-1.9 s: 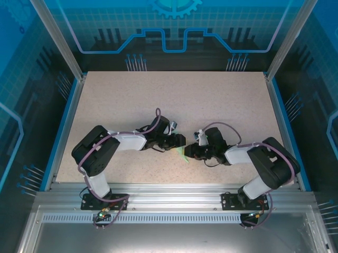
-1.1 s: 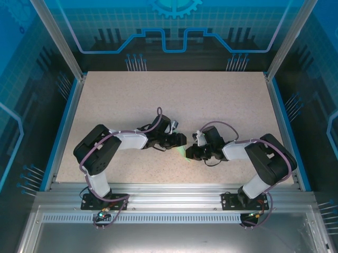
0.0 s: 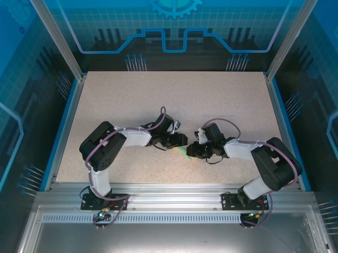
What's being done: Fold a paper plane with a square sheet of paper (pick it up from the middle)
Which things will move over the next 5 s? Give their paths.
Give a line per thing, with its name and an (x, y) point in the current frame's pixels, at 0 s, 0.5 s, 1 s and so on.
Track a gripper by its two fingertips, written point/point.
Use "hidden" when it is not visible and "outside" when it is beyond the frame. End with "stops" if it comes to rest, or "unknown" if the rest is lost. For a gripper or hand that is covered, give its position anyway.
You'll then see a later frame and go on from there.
robot's right gripper: (186, 153)/(189, 154) (188, 156)/(189, 156) (191, 158)/(193, 158) (185, 154)/(185, 154) (185, 159)/(185, 159) (187, 161)/(187, 161) (190, 163)/(190, 163) (186, 155)/(186, 155) (186, 159)/(186, 159) stops

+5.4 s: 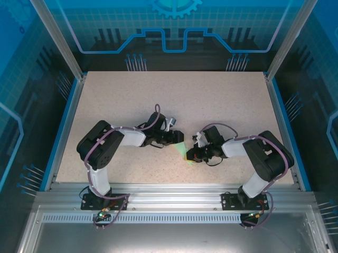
robot's left gripper: (177, 141)/(184, 140) (173, 135)/(180, 133) (166, 127)/(174, 125) (167, 136)/(178, 134) (170, 148)/(183, 145) (171, 149)/(183, 146) (171, 150)/(176, 149) (170, 153)/(172, 153) stops
robot's right gripper: (186, 159)/(186, 159) (186, 159)/(186, 159) (186, 160)/(186, 160) (188, 147)/(192, 147) (194, 151)/(199, 152) (193, 153)/(198, 154) (189, 154)/(195, 155) (183, 152)/(191, 152) (182, 153)/(189, 153) (179, 156)/(185, 155) (179, 158)/(185, 156)

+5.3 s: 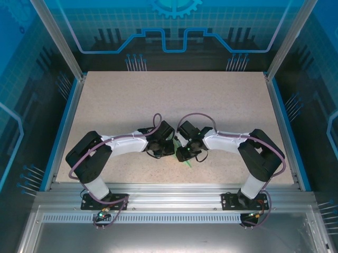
green paper plane: (178, 150) (179, 149) (184, 131) (184, 117) stops
robot's left gripper: (170, 153)/(172, 153) (170, 154)/(172, 153) (159, 144)/(169, 142) (140, 150)/(152, 146) (139, 151)/(150, 147) (139, 152)/(151, 148) (136, 150)/(151, 146) (115, 140)/(134, 135) (99, 133)/(119, 128) (104, 126)/(123, 124) (110, 120)/(127, 119)
robot's right gripper: (180, 158)/(184, 156) (183, 157)/(184, 156) (189, 141)/(189, 141) (185, 126)/(187, 126) (185, 126)/(185, 126) (183, 126)/(188, 125) (186, 112)/(200, 109) (232, 131)/(252, 132) (223, 127)/(242, 127) (217, 122)/(234, 119) (217, 120)/(234, 117)

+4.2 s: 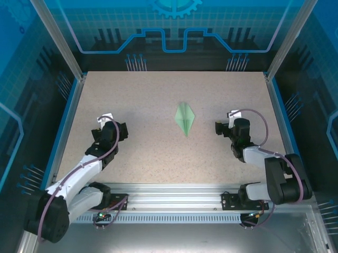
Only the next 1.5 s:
robot's left gripper: (100, 129)/(120, 125) (106, 123)/(125, 122) (108, 121)/(126, 120) (109, 120)/(126, 119)

